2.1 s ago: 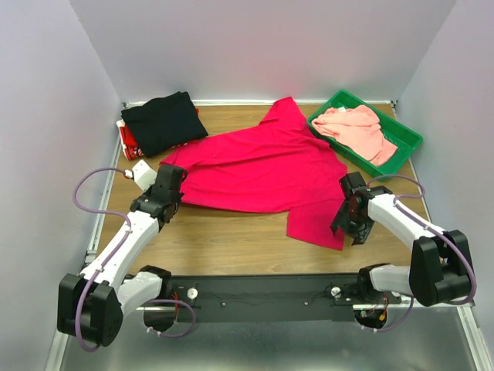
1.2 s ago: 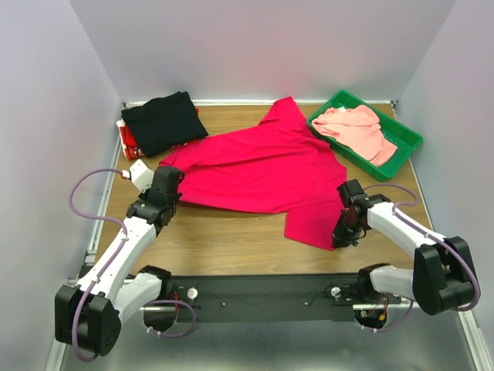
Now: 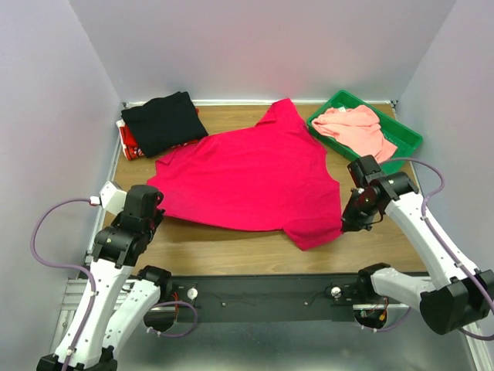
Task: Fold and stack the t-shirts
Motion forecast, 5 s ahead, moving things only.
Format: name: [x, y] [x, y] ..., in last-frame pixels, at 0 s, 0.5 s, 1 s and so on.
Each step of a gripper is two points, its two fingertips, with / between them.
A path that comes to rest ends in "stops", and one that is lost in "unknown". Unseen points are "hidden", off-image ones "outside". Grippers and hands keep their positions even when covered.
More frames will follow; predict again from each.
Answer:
crimson t-shirt: [257, 179] [254, 174] [253, 169] [251, 165] stops
robot's left gripper: [155, 210]/[155, 210] [167, 203]/[167, 203] [163, 190]/[163, 190] [157, 185]/[157, 185] [154, 188]/[154, 188] [144, 178]/[161, 164] [159, 181]/[177, 170] [161, 186]/[179, 175] [162, 188]/[179, 177] stops
robot's right gripper: [343, 229]/[343, 229] [327, 184]/[327, 184] [321, 157]/[321, 157] [319, 145]/[319, 145] [316, 141]/[316, 141] [300, 151]/[314, 153] [292, 178]/[302, 180] [291, 176]/[299, 177] [289, 176]/[295, 177] [292, 178]/[292, 178] [290, 176]/[290, 176]

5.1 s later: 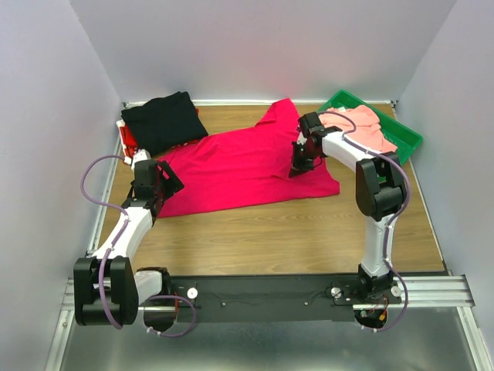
crimson t-shirt: [251, 165] [251, 165] [251, 165] [251, 165] [251, 165] [251, 165] [251, 165] [251, 165] [256, 176] [259, 184] [259, 188]
robot's left gripper: [162, 192]/[179, 181] [162, 192]/[179, 181] [161, 192]/[179, 180] [162, 192]/[179, 181] [162, 192]/[179, 181] [162, 192]/[179, 182] [163, 192]/[181, 182] [181, 188]/[200, 181] [188, 192]/[206, 186] [192, 209]/[211, 203] [200, 185]/[218, 179]
robot's right gripper: [290, 176]/[290, 176] [293, 181]/[298, 182] [291, 179]/[296, 180] [293, 182]/[293, 182] [288, 169]/[288, 169] [274, 161]/[274, 161] [263, 155]/[277, 157] [278, 166]/[298, 168] [287, 179]/[307, 180] [297, 201]/[318, 203] [291, 177]/[311, 179]

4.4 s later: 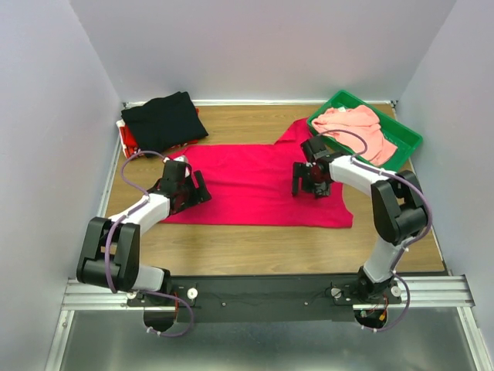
crimson t-shirt: [259, 183] [259, 187] [259, 191] [260, 196] [257, 209] [256, 212] stops
robot's left gripper: [192, 204]/[210, 197] [195, 193]/[214, 187] [201, 190]/[219, 185] [199, 199]/[216, 193] [193, 215]/[212, 208] [176, 176]/[194, 170] [171, 180]/[185, 177] [170, 183]/[180, 181] [171, 181]/[174, 180] stops
robot's right gripper: [295, 195]/[315, 198] [294, 185]/[315, 188] [290, 186]/[310, 188] [290, 193]/[309, 195] [289, 204]/[308, 208] [290, 186]/[310, 190] [292, 181]/[312, 185] [292, 178]/[313, 182] [293, 179]/[314, 183] [292, 155]/[311, 158] [297, 151]/[311, 153]

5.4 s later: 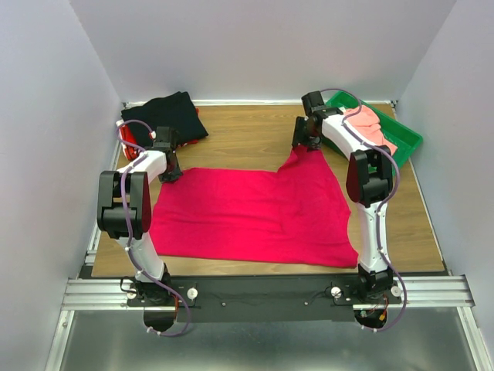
crimson t-shirt: [256, 213] [256, 213] [256, 213] [256, 213] [256, 208] [255, 196] [254, 194] [253, 199] [252, 203] stops
robot's left gripper: [172, 181]/[172, 181] [172, 180]/[172, 180] [172, 183]/[172, 183] [172, 183]/[172, 183] [173, 182]/[173, 182] [176, 155]/[176, 155] [167, 164]/[167, 164] [165, 163]/[165, 163] [165, 178]/[165, 178] [162, 183]/[162, 183] [157, 191]/[157, 191]
robot's right gripper: [294, 148]/[306, 151] [289, 148]/[301, 151] [285, 148]/[296, 152] [286, 150]/[297, 152] [292, 151]/[292, 151] [295, 130]/[295, 130] [298, 137]/[298, 137] [306, 155]/[306, 155] [311, 179]/[311, 179] [311, 198]/[311, 198] [309, 207]/[310, 208]

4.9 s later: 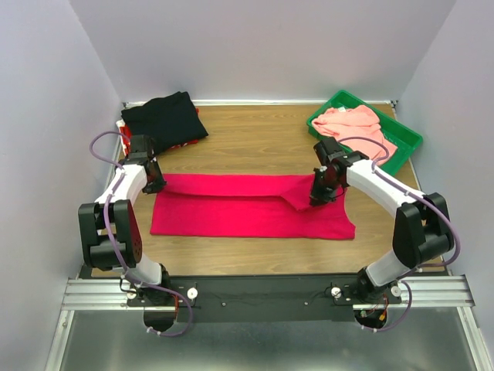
robot's left gripper: [159, 190]/[159, 190] [143, 188]/[161, 182] [184, 170]/[200, 166] [189, 174]/[205, 170] [189, 177]/[205, 172] [189, 181]/[205, 177] [189, 183]/[204, 179] [199, 171]/[215, 169] [204, 176]/[219, 174] [202, 180]/[217, 177] [199, 179]/[214, 176]
robot's right gripper: [310, 205]/[310, 205] [301, 208]/[318, 213] [309, 191]/[320, 193] [310, 190]/[316, 191] [313, 194]/[313, 194] [320, 200]/[320, 200] [329, 214]/[337, 215] [319, 186]/[335, 189] [331, 171]/[344, 176] [329, 180]/[338, 184] [334, 184]/[334, 184]

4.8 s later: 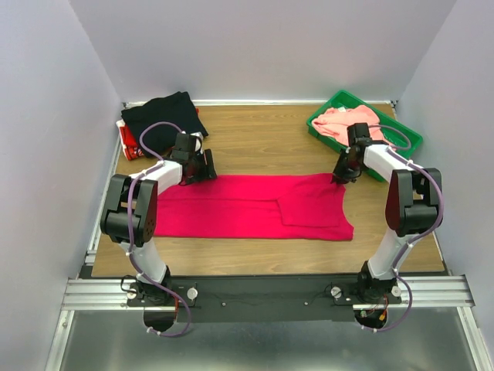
crimson t-shirt: [252, 207] [251, 206] [249, 206] [247, 202] [243, 199] [240, 195] [237, 192] [239, 188] [244, 186] [250, 183] [252, 183]
robot's left gripper: [200, 179]/[215, 176] [199, 179]/[213, 175] [194, 179]/[209, 175] [199, 177]/[214, 175] [199, 187]/[214, 185] [192, 204]/[207, 200] [190, 204]/[205, 201] [194, 206]/[209, 202] [203, 207]/[217, 204] [233, 219]/[245, 218] [237, 203]/[250, 204]
robot's right gripper: [333, 182]/[333, 182] [337, 186]/[337, 186] [342, 180]/[356, 185] [306, 176]/[320, 180] [298, 173]/[311, 177] [270, 137]/[284, 140] [263, 132]/[278, 135] [270, 149]/[287, 153] [260, 135]/[275, 138] [248, 126]/[263, 130] [251, 128]/[268, 131]

